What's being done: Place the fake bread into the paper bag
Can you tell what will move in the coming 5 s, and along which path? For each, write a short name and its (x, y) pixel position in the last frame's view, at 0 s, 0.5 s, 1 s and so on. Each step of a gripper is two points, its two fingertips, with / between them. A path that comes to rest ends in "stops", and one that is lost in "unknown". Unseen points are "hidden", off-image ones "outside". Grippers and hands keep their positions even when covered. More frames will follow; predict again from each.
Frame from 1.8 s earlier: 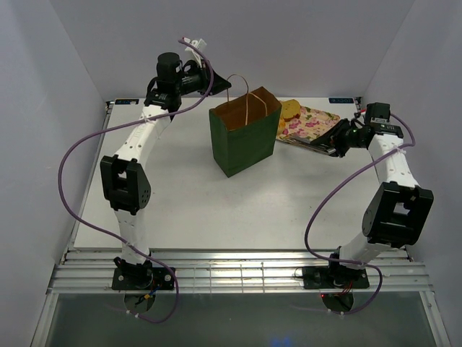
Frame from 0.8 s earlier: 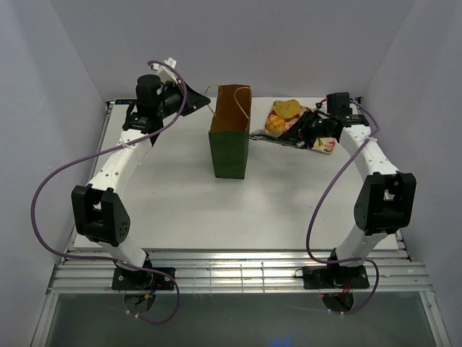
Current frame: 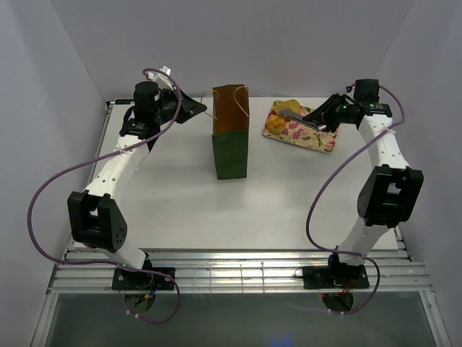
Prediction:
metal tongs: (302, 120) (311, 126) (302, 129) (299, 129) (298, 127) (297, 126) (294, 129) (292, 131) (291, 132) (298, 126) (305, 101)
round orange bread roll: (275, 124) (275, 124) (275, 124) (275, 124) (275, 124) (275, 124) (275, 124) (275, 125) (274, 125) (279, 119) (280, 90)
robot's right gripper: (304, 119)/(306, 124) (313, 125)/(318, 133) (305, 131)/(311, 139) (298, 128)/(303, 136) (297, 131)/(302, 138) (297, 129)/(303, 135) (294, 135)/(300, 142) (294, 133)/(301, 141) (292, 138)/(297, 143) (299, 130)/(303, 134) (306, 101)/(309, 105)

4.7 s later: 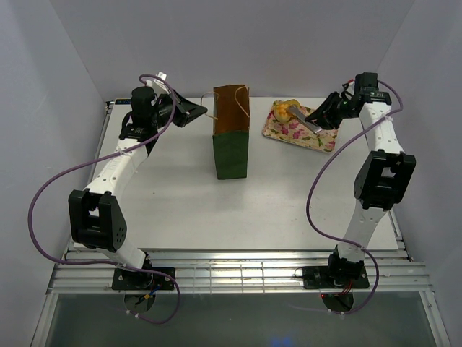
metal tongs: (304, 119) (289, 95) (269, 109) (268, 134) (268, 133) (267, 126) (266, 124) (266, 125) (271, 116) (300, 99) (324, 98)
round orange bread roll: (283, 113) (253, 78) (220, 89) (221, 120) (227, 121) (227, 114) (227, 112) (226, 119) hidden (227, 142) (227, 142)
robot's right gripper: (305, 121)/(308, 125) (299, 86)/(302, 90) (280, 117)/(281, 119) (276, 142)/(278, 144) (276, 138)/(279, 140) (274, 129)/(277, 132) (273, 125)/(277, 128) (272, 128)/(277, 132) (274, 119)/(281, 124) (302, 102)/(309, 109) (342, 90)/(346, 99)

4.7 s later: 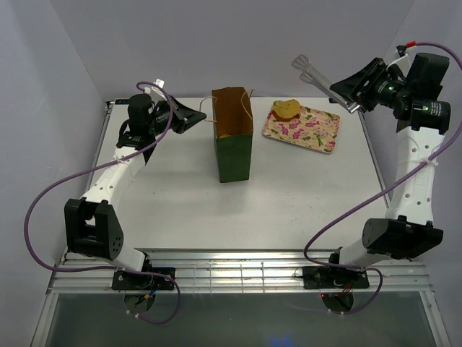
metal tongs: (326, 85) (323, 107) (320, 125) (317, 126) (315, 122) (314, 120) (315, 117) (313, 91) (281, 85) (275, 108) (272, 120)
yellow bread slice: (287, 110) (287, 110) (287, 110) (287, 110) (286, 110) (286, 109) (287, 103) (280, 70) (230, 60) (231, 91) (234, 115)
robot's right gripper: (330, 87)/(335, 95) (332, 113)/(335, 122) (326, 122)/(327, 131) (323, 126)/(324, 134) (322, 122)/(323, 129) (320, 122)/(320, 127) (319, 122)/(320, 126) (325, 92)/(326, 96) (292, 91)/(294, 93) (282, 121)/(286, 123) (279, 120)/(284, 122)

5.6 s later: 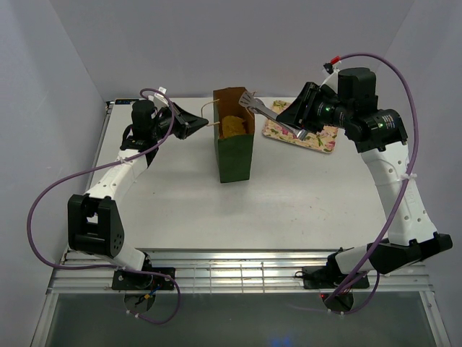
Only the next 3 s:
metal tongs: (273, 116) (278, 103) (302, 111) (309, 146) (297, 170) (289, 184) (287, 189)
robot's left gripper: (208, 121)/(208, 121) (202, 125)/(209, 111) (195, 127)/(204, 113) (189, 138)/(198, 125) (190, 149)/(198, 136) (189, 154)/(197, 142) (190, 174)/(197, 161)
robot's right gripper: (278, 118)/(286, 121) (279, 115)/(286, 119) (312, 102)/(319, 107) (309, 157)/(316, 162) (297, 172)/(304, 175) (287, 193)/(297, 195) (277, 197)/(299, 200)

